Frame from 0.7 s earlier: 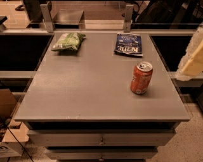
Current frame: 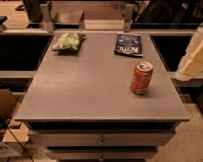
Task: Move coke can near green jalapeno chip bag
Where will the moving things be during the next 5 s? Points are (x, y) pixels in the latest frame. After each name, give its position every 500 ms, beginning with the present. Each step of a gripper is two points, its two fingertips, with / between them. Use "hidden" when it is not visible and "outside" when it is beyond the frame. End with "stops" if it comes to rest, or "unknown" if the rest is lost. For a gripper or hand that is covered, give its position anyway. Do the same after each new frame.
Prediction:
red coke can: (141, 78) (141, 78) (141, 78) (141, 78) (141, 78) (141, 78) (141, 78) (141, 78) (141, 78) (141, 77) (139, 71)
robot gripper: (180, 77)/(194, 7) (172, 76)/(191, 4) (165, 76)/(188, 2) (157, 76)/(179, 3) (148, 78)/(159, 11) (146, 80)/(157, 23) (143, 82)/(154, 35) (139, 88)/(150, 48) (135, 89)/(145, 58) (132, 84)/(140, 63) (130, 77)/(138, 57)

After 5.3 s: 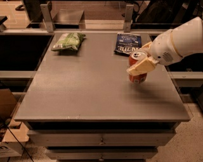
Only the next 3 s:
red coke can: (138, 67) (132, 63) (116, 53) (103, 45) (94, 41) (92, 42) (91, 42)
robot gripper: (128, 71)/(136, 53) (122, 67)/(130, 50) (107, 56)/(114, 40) (94, 47)/(100, 34) (85, 42)/(91, 31) (83, 42)/(89, 31) (82, 42)/(88, 32)

